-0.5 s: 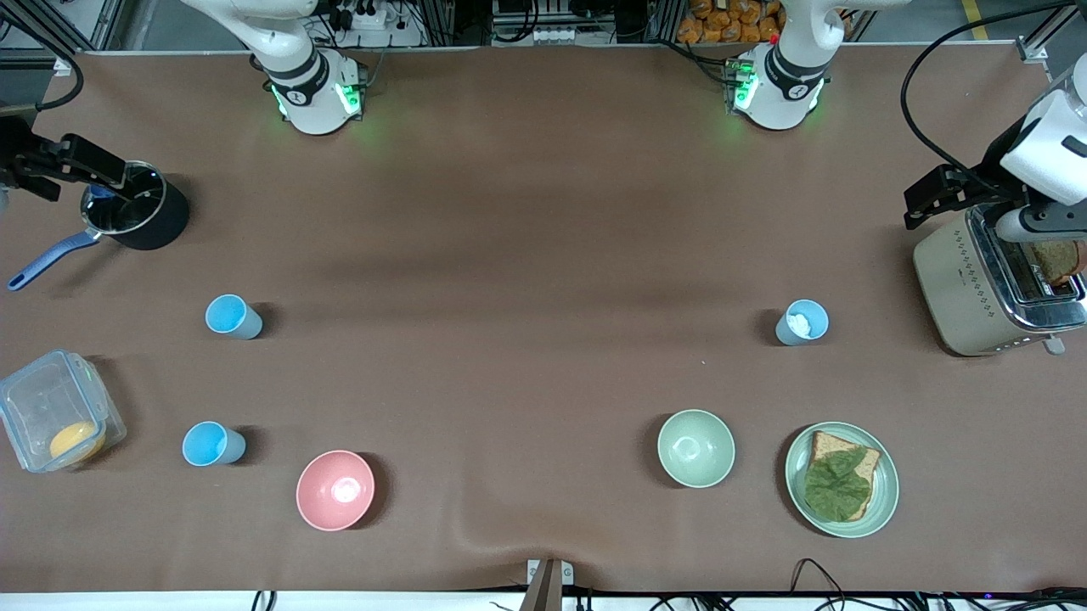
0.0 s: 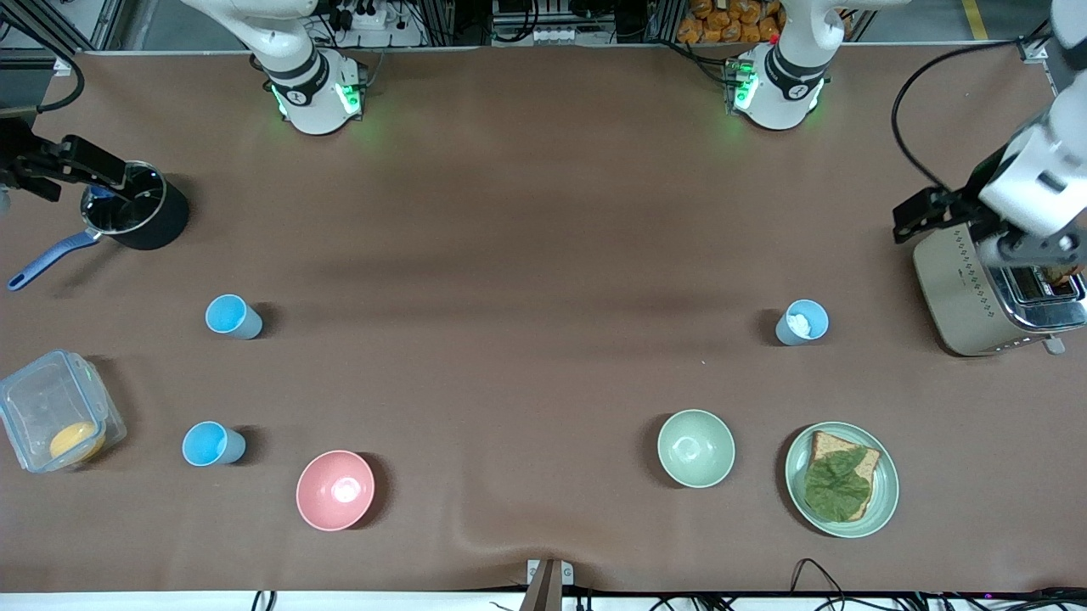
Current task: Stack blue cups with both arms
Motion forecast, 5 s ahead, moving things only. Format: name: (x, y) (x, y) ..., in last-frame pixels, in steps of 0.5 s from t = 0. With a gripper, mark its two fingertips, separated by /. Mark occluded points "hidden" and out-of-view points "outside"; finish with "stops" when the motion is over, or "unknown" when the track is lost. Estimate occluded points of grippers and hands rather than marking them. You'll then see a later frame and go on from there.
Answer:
blue cup: (233, 316) (233, 316) (233, 316) (233, 316) (233, 316) (234, 316) (244, 306) (262, 289) (280, 272) (383, 255) (456, 255)
blue cup with white contents: (802, 322) (802, 322) (802, 322) (800, 322) (791, 322) (741, 317) (663, 308) (589, 293) (515, 277) stops
robot's left gripper: (900, 239)/(970, 236) (866, 300)/(923, 296) (836, 309)/(885, 308) (812, 321)/(849, 321) (798, 322)/(816, 323) (761, 322)/(763, 322) (631, 302)/(633, 302) (528, 274)/(530, 273) (522, 282)/(535, 278) (563, 278)/(614, 262) (753, 267)/(816, 248)
robot's right gripper: (63, 195)/(133, 195) (84, 211)/(148, 212) (143, 281)/(193, 286) (168, 324)/(213, 325) (179, 316)/(221, 313) (188, 320)/(227, 317) (206, 318)/(220, 317) (211, 305)/(213, 305) (261, 274)/(262, 274) (353, 258)/(354, 258) (446, 255)/(448, 255)

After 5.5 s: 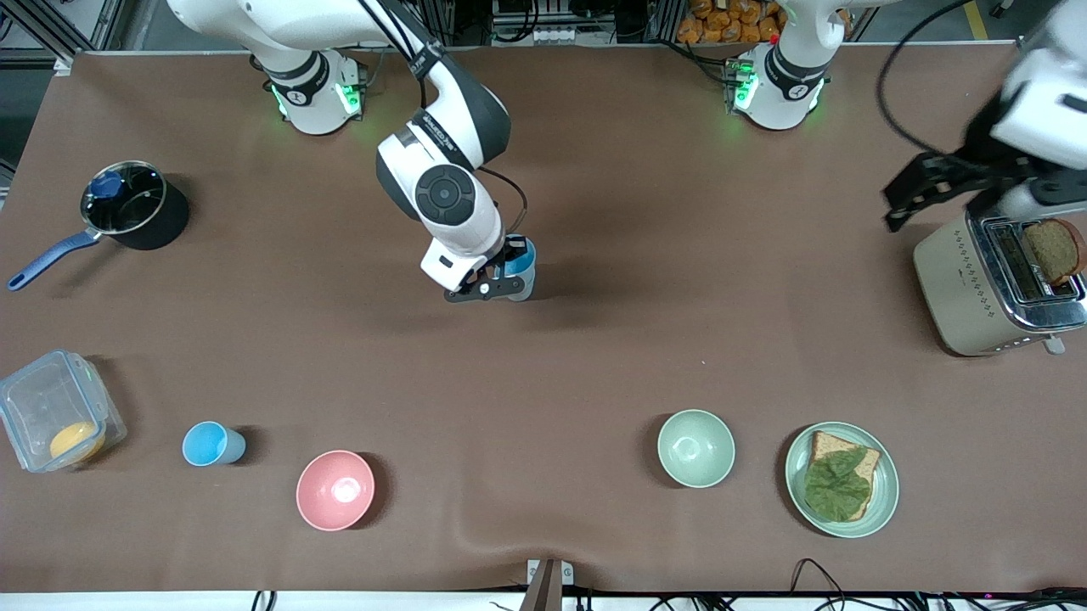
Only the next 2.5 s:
robot's left gripper: (890, 227)/(964, 214) (946, 183)/(1024, 178) (963, 170)/(1042, 162) (930, 197)/(1004, 192) (918, 202)/(991, 197) (917, 211)/(991, 207)
robot's right gripper: (496, 262)/(497, 262) (493, 266)/(495, 266) (495, 264)/(496, 263) (466, 275)/(501, 272) (350, 280)/(403, 271) (202, 268)/(259, 262)

